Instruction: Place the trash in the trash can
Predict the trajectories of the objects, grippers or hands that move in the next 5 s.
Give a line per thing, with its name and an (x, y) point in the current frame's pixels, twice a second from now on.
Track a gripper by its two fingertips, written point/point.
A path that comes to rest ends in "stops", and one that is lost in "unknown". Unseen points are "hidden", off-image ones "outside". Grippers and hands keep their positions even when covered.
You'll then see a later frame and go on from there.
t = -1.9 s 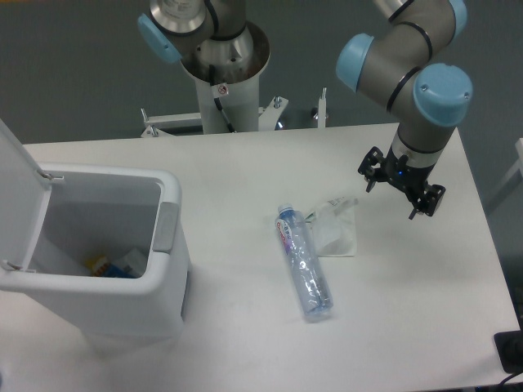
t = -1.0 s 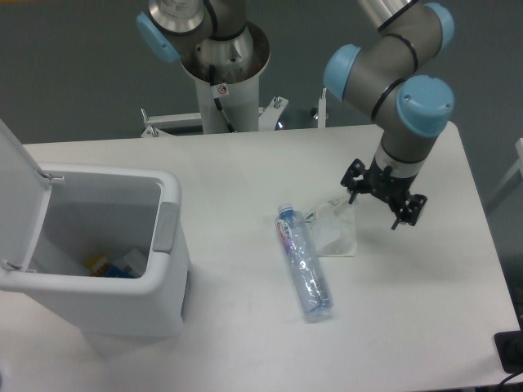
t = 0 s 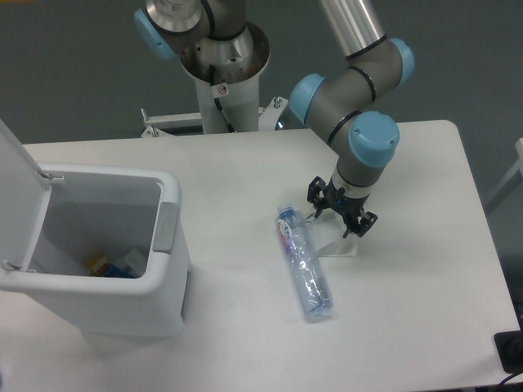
white plastic wrapper: (334, 229) (349, 237) (364, 244) (368, 258) (342, 268) (297, 266) (208, 246) (125, 230) (112, 236) (117, 247) (121, 258)
gripper: (343, 232)/(321, 217) (335, 226)/(335, 226) (348, 223)/(348, 223) (361, 246)/(361, 246) (330, 251)/(330, 251) (291, 251)/(291, 251) (202, 219)/(202, 219) (99, 205)/(99, 205) (117, 216)/(62, 179) (258, 226)/(195, 200) (360, 273)/(306, 264)

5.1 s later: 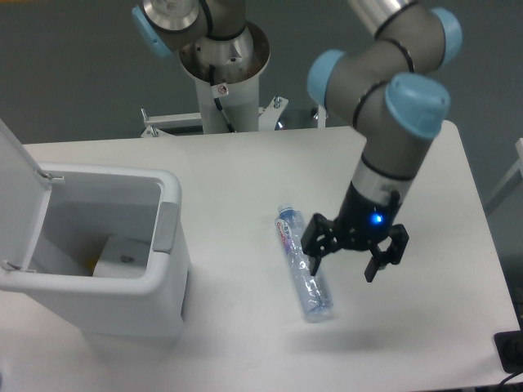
clear plastic bottle: (303, 263) (303, 263) (303, 263) (303, 263) (303, 263) (306, 262) (313, 259) (310, 262) (327, 272) (331, 271) (324, 266)
gripper: (368, 277)/(316, 271) (357, 288)/(309, 284) (346, 284)/(299, 281) (344, 291)/(299, 288) (336, 296)/(291, 296) (336, 295)/(292, 295) (329, 294)/(297, 293) (315, 299)/(303, 298) (342, 313)/(330, 313) (364, 323)/(350, 323) (361, 287)/(345, 283)

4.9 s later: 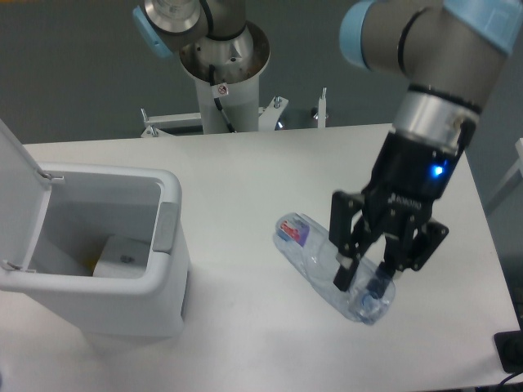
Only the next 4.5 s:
clear plastic bottle: (333, 268) (260, 252) (174, 246) (119, 253) (124, 262) (129, 270) stops
gripper: (366, 295)/(351, 292) (316, 260)/(299, 251) (158, 269)/(140, 256) (101, 276)/(83, 261) (120, 285)/(60, 232) (182, 278)/(117, 227) (311, 284)/(245, 243) (430, 288)/(373, 261) (448, 265)/(393, 256) (426, 240)/(379, 218)

